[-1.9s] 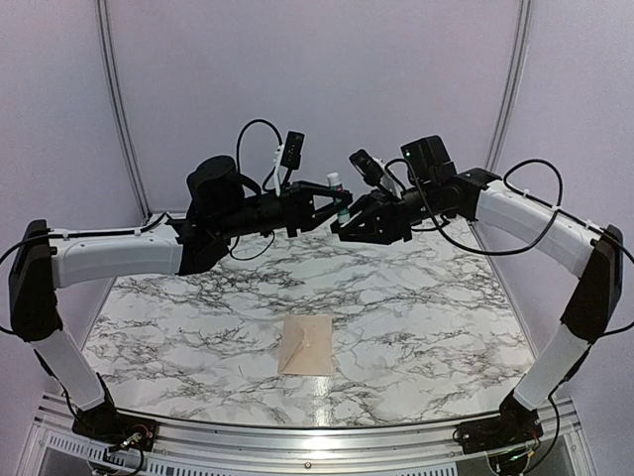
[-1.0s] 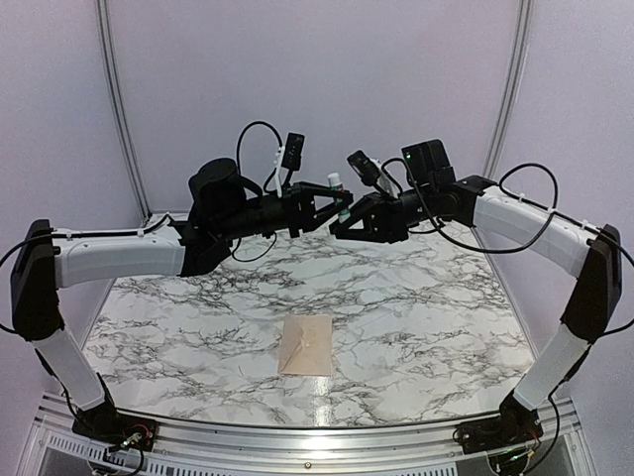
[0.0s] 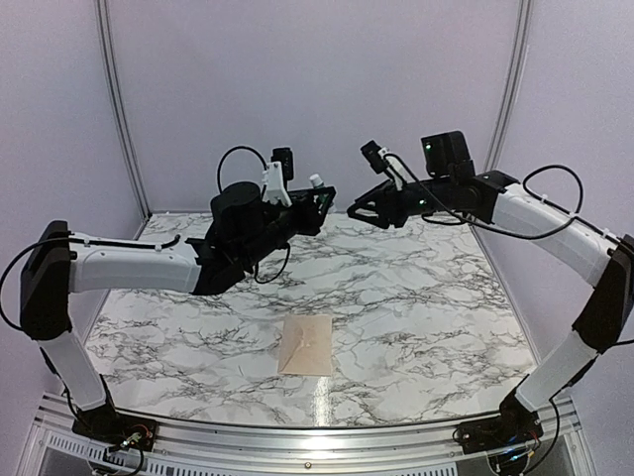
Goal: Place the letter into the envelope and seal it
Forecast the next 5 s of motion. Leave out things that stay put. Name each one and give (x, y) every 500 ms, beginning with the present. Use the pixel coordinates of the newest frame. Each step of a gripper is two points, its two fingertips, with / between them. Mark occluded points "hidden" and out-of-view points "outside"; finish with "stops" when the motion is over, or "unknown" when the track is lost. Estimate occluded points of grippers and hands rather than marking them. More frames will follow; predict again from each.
glue stick: (321, 196) (329, 189) (334, 193) (327, 188) (327, 193) (336, 194) (341, 199) (341, 199) (338, 197) (335, 196) (301, 202)
robot's left gripper: (325, 191)/(330, 191) (336, 186)/(339, 188) (343, 191)/(345, 193) (334, 186)/(339, 186) (329, 189)/(334, 189) (344, 191)/(346, 193) (349, 196)/(351, 198) (349, 196)/(351, 198) (348, 194)/(350, 196) (339, 189)/(344, 188) (309, 208)/(315, 208)
robot's right gripper: (349, 213)/(357, 205) (350, 229)/(344, 219) (336, 227)/(331, 222) (329, 212)/(330, 210) (344, 214)/(355, 203) (346, 233)/(343, 224) (338, 231)/(334, 225) (338, 227)/(334, 222) (338, 227)/(336, 225) (335, 215)/(337, 212) (350, 221)/(358, 215)

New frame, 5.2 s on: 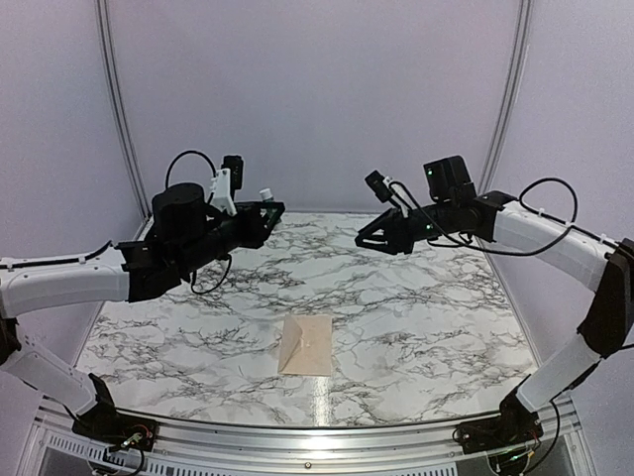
glue stick: (269, 208) (256, 289) (283, 328) (299, 340) (305, 343) (309, 343) (310, 342) (307, 336) (304, 330) (306, 347) (309, 345)
robot's left gripper: (276, 208)/(282, 208) (262, 291)/(267, 290) (291, 332)/(296, 332) (304, 343)/(309, 343) (311, 343)/(315, 343) (314, 344)/(319, 344) (315, 344)/(319, 344) (319, 306)/(323, 307) (311, 331)/(314, 332) (311, 348)/(315, 348) (314, 347)/(318, 348)
robot's right gripper: (356, 242)/(360, 236) (336, 302)/(336, 301) (328, 328)/(328, 328) (328, 335)/(328, 335) (328, 338)/(328, 338) (330, 336)/(330, 336) (331, 335)/(331, 335) (342, 302)/(342, 301) (347, 292)/(348, 291) (348, 293)/(348, 292) (347, 303)/(347, 302)

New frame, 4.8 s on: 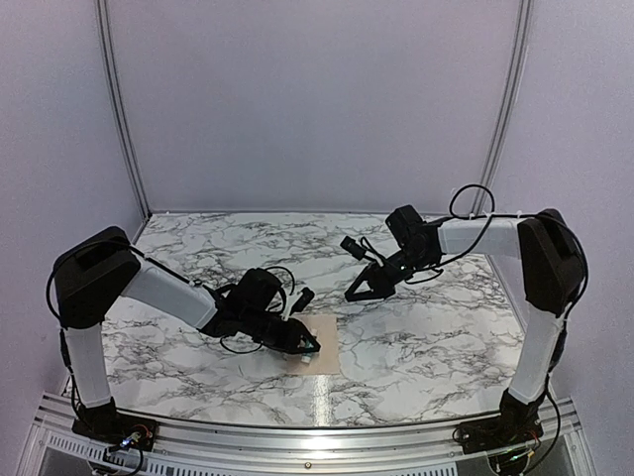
glue stick: (309, 346) (309, 344) (310, 341) (312, 339) (311, 336) (309, 290) (305, 300) (301, 321) (304, 322) stops
robot's left gripper: (313, 348)/(317, 348) (313, 345)/(317, 345) (314, 341)/(318, 341) (315, 341)/(319, 341) (314, 337)/(318, 337) (315, 290)/(318, 291) (311, 302)/(314, 305) (307, 322)/(311, 326) (310, 323)/(314, 327) stops
robot's right gripper: (347, 298)/(348, 297) (339, 328)/(339, 327) (332, 344)/(332, 343) (331, 344)/(331, 343) (332, 342)/(332, 342) (364, 269)/(365, 265) (397, 280)/(403, 268) (400, 303)/(407, 288) (396, 309)/(401, 296) (395, 311)/(399, 299) (396, 311)/(399, 305)

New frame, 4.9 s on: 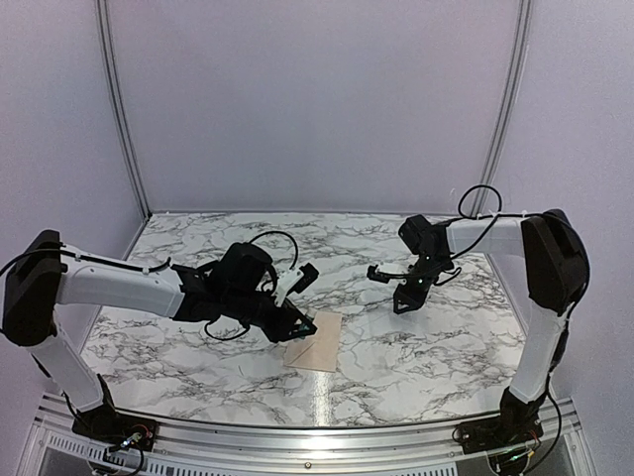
glue stick: (305, 326) (307, 328) (316, 333) (326, 327) (330, 324) (332, 323) (332, 324) (332, 323) (332, 319) (328, 319) (322, 313)
robot's left gripper: (310, 327)/(314, 330) (310, 330)/(313, 333) (325, 328)/(328, 333) (335, 325)/(337, 330) (336, 324)/(338, 329) (337, 323)/(340, 328) (336, 324)/(339, 329) (335, 323)/(338, 328) (336, 319)/(339, 323) (332, 319)/(335, 323) (324, 315)/(328, 319)
robot's right gripper: (396, 312)/(399, 305) (396, 311)/(398, 307) (365, 282)/(365, 279) (352, 291)/(351, 289) (346, 298)/(345, 296) (346, 302)/(345, 300) (346, 305)/(345, 303) (346, 307)/(345, 305) (344, 305)/(344, 302) (338, 308)/(338, 305) (384, 257)/(383, 239)

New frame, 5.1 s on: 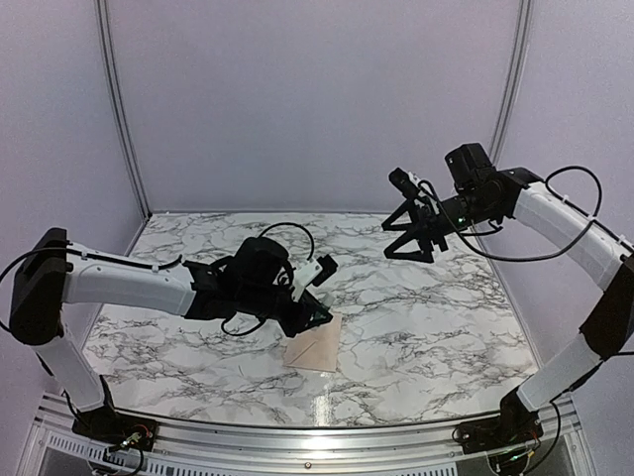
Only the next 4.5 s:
glue stick: (321, 311) (336, 291) (340, 286) (347, 283) (350, 281) (346, 276) (315, 291) hidden hidden hidden
robot's left gripper: (326, 313)/(329, 318) (342, 292)/(345, 296) (347, 286)/(350, 291) (354, 282)/(357, 287) (357, 281)/(360, 285) (347, 276)/(353, 279) (313, 296)/(319, 299) (261, 319)/(268, 322) (256, 341)/(262, 344) (252, 342)/(265, 348)
robot's right gripper: (386, 255)/(384, 229) (364, 276)/(351, 255) (346, 270)/(336, 261) (341, 267)/(336, 264) (341, 267)/(338, 264) (337, 262)/(337, 259) (400, 199)/(411, 183) (421, 231)/(446, 216) (424, 241)/(449, 225) (422, 243)/(445, 227)

